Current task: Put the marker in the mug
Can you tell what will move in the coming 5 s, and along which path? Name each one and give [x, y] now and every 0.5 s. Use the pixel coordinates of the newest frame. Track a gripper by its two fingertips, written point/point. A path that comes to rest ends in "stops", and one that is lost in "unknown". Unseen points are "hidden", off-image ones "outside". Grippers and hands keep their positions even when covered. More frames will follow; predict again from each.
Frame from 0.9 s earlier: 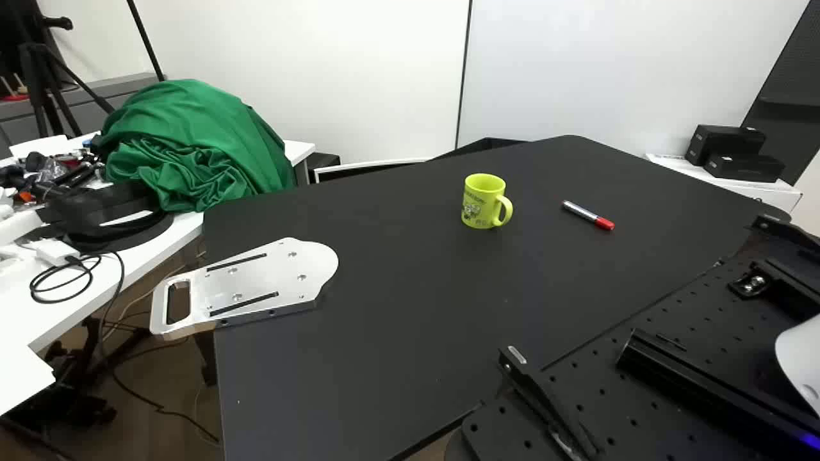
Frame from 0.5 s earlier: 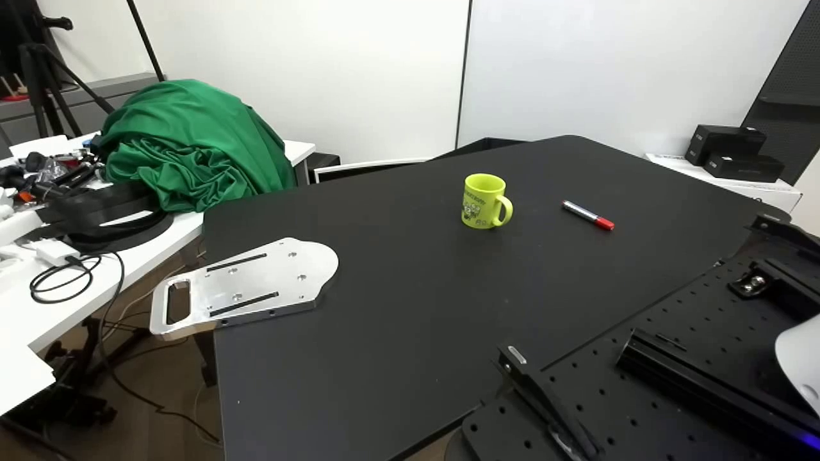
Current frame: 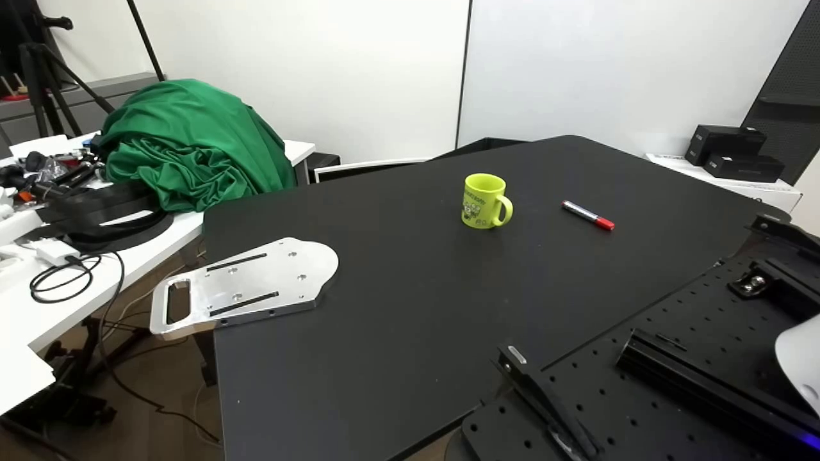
black two-finger gripper: outside outside outside outside [566, 121]/[590, 114] [568, 154]/[593, 147] [569, 188]/[595, 179] [571, 211]/[596, 202] [574, 212]/[592, 206] [577, 214]/[589, 209] [584, 202]/[592, 198]

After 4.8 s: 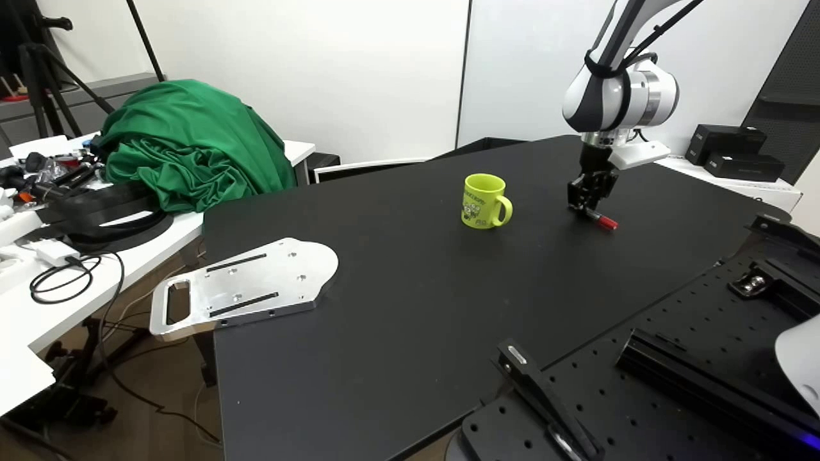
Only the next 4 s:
marker with red cap: [592, 215] [604, 182] [602, 153] [578, 133] [524, 131] [486, 139] [479, 166] [478, 186] [479, 202]
black two-finger gripper: [579, 215]/[587, 211] [591, 182]/[600, 178] [590, 156]/[600, 154] [569, 139]/[577, 140] [519, 137]/[528, 138] [482, 144]/[491, 146] [476, 171]/[485, 173] [469, 174]/[488, 181] [461, 161]/[493, 175]

